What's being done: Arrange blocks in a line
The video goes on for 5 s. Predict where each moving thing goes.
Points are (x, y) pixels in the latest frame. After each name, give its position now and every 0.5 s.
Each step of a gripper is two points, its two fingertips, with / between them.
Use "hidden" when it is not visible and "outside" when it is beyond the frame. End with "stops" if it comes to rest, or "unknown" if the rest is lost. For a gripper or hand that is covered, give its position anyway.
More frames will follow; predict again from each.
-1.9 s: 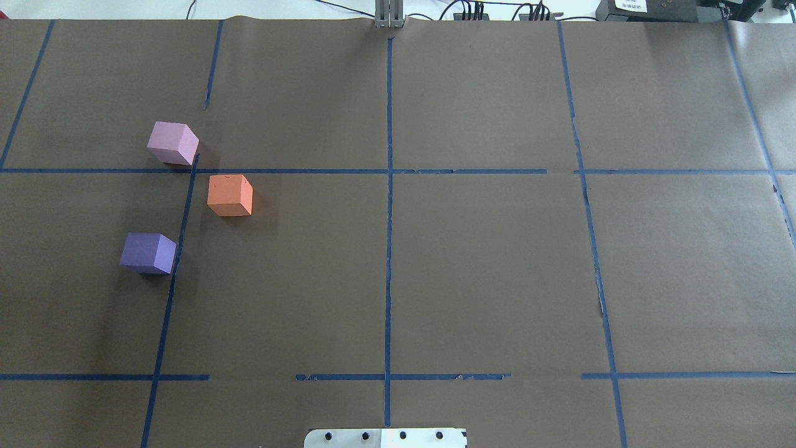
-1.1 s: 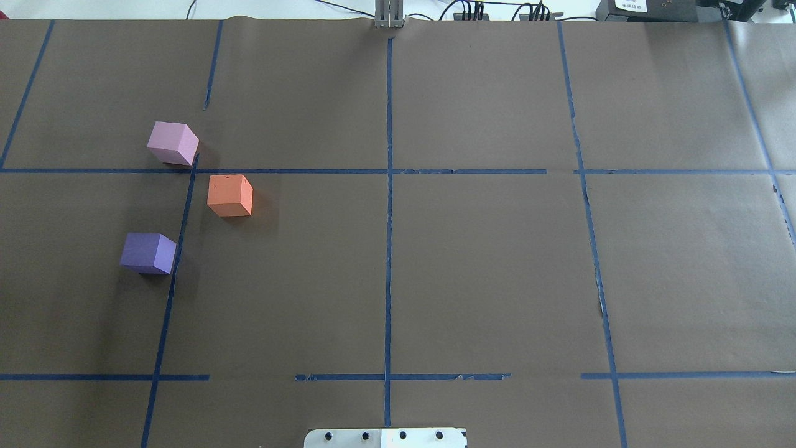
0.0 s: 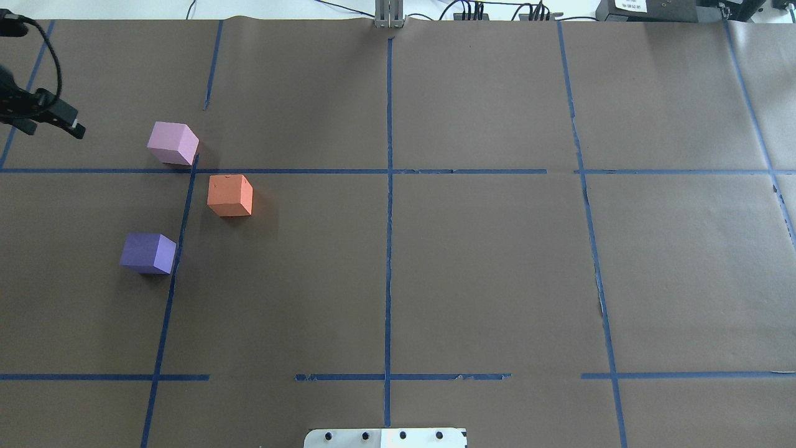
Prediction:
orange block: (230, 195) (230, 195) (230, 195) (230, 195) (230, 195) (230, 195) (230, 195) (230, 195) (223, 179) (184, 171) (150, 180)
robot's left gripper: (32, 131)/(77, 136) (130, 145)/(177, 147) (181, 181)/(227, 181) (189, 188)/(235, 186) (196, 187)/(241, 184) (201, 192)/(245, 190) (209, 197)/(251, 196) (215, 199)/(250, 198) (217, 186)/(244, 186) (171, 164)/(201, 164) (137, 183)/(167, 184)

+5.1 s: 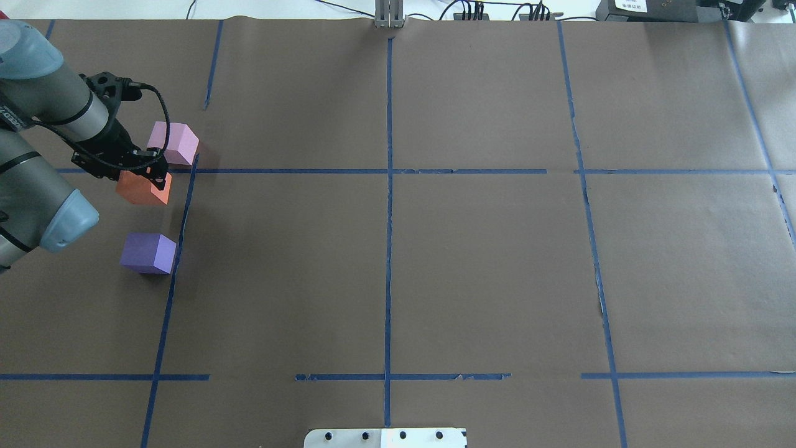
orange block: (144, 184) (142, 191) (148, 190) (153, 190) (156, 189) stops
robot's left gripper: (133, 186)/(162, 187) (131, 194)/(159, 195) (139, 193)/(167, 194) (143, 193)/(170, 194) (147, 191)/(173, 193) (149, 194)/(175, 195) (150, 195)/(178, 196) (140, 188)/(182, 190) (114, 157)/(160, 157) (34, 129)/(85, 124) outside/(5, 134)

